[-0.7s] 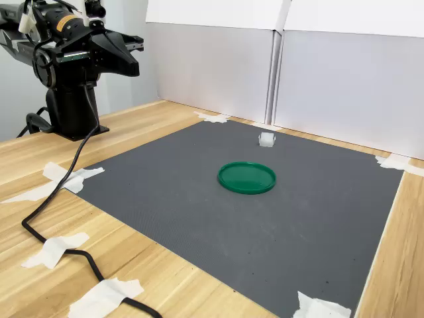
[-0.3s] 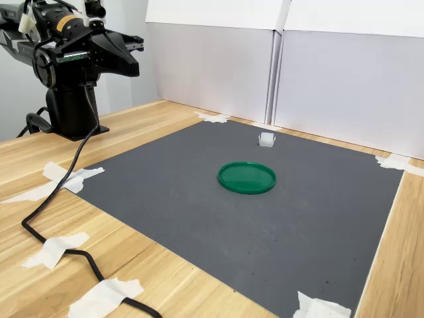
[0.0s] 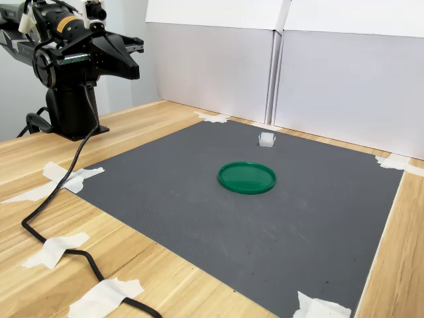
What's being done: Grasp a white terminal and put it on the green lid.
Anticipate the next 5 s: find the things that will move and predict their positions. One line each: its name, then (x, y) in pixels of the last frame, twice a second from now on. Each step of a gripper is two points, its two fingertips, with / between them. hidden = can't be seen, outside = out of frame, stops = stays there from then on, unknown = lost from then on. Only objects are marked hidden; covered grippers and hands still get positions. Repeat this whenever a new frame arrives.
black robot gripper: (134, 73)/(138, 72) (134, 73)/(138, 72) (134, 74)/(138, 73) (133, 61)/(137, 60) (137, 41)/(141, 40) (162, 49)/(166, 48) (164, 73)/(184, 65) (202, 86)/(220, 75) (244, 104)/(251, 93) (256, 124)/(260, 111) (259, 139)/(264, 126)

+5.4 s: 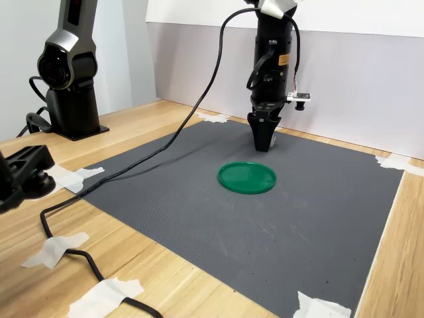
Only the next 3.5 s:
white plastic terminal: (267, 140) (267, 140) (266, 125) (239, 146) (239, 170) stops
black robot gripper: (262, 151)/(267, 138) (264, 148)/(267, 141) (263, 133)/(267, 127) (235, 153)/(242, 146) (237, 167)/(246, 157) (234, 136)/(246, 123) (195, 44)/(203, 39) (138, 49)/(143, 47)

